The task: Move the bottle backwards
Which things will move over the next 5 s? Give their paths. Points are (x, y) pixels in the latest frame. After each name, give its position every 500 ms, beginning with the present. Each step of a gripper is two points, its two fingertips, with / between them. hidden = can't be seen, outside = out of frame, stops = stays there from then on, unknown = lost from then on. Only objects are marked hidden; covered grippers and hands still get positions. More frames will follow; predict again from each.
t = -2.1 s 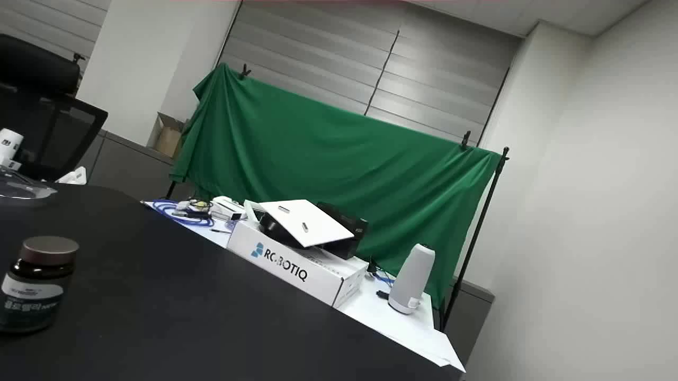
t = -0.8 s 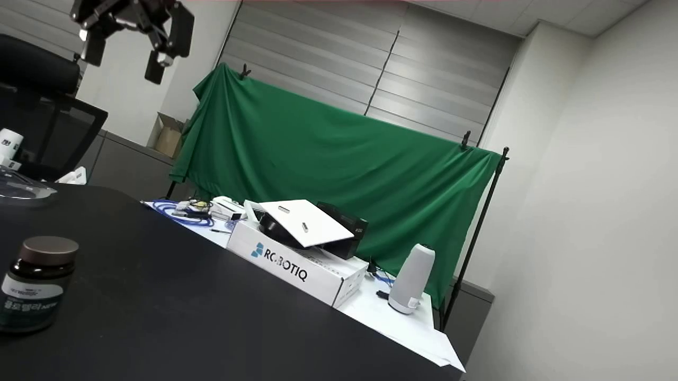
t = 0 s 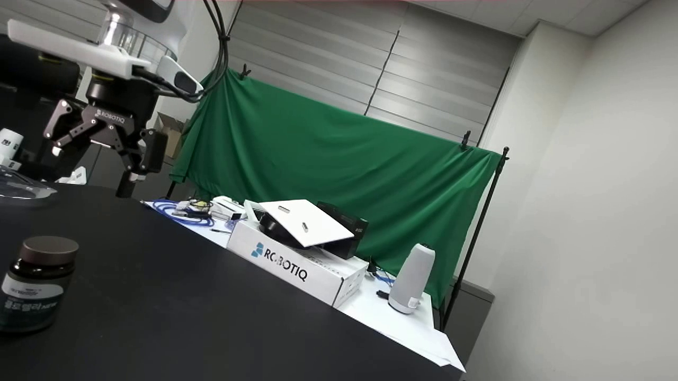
brown bottle with green label: (36, 286) (36, 286) (36, 286) (36, 286) (40, 286) (43, 287) (47, 275) (59, 236) (62, 197) (60, 173) (53, 165)
gripper: (122, 196)/(65, 177) (123, 194)/(66, 175) (94, 218)/(32, 196) (85, 247)/(22, 225) (87, 261)/(25, 241) (79, 265)/(40, 252) (82, 258)/(44, 244) (96, 213)/(57, 201) (99, 178)/(59, 166) (98, 153)/(57, 141) (87, 150)/(44, 138)

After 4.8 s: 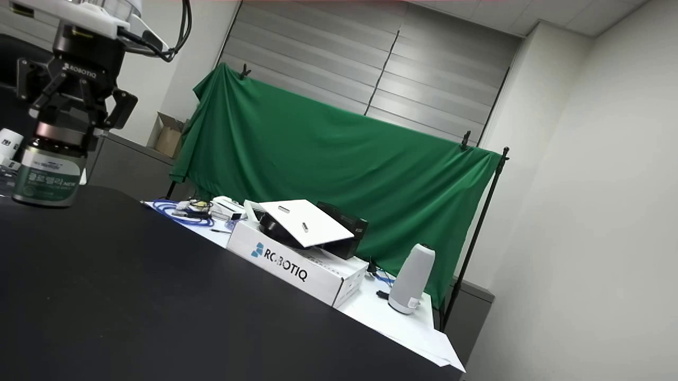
brown bottle with green label: (53, 165) (66, 163) (104, 158) (131, 155) (133, 158) (136, 163) (145, 177) (152, 191) (135, 204) (121, 210) (117, 215)
gripper: (87, 149)/(45, 137) (87, 150)/(44, 138) (108, 148)/(69, 138) (160, 141)/(130, 133) (153, 148)/(124, 141) (154, 147)/(125, 140) (156, 151)/(127, 144) (170, 176)/(144, 171) (151, 191)/(125, 186) (140, 199)/(114, 194) (138, 203)/(110, 197)

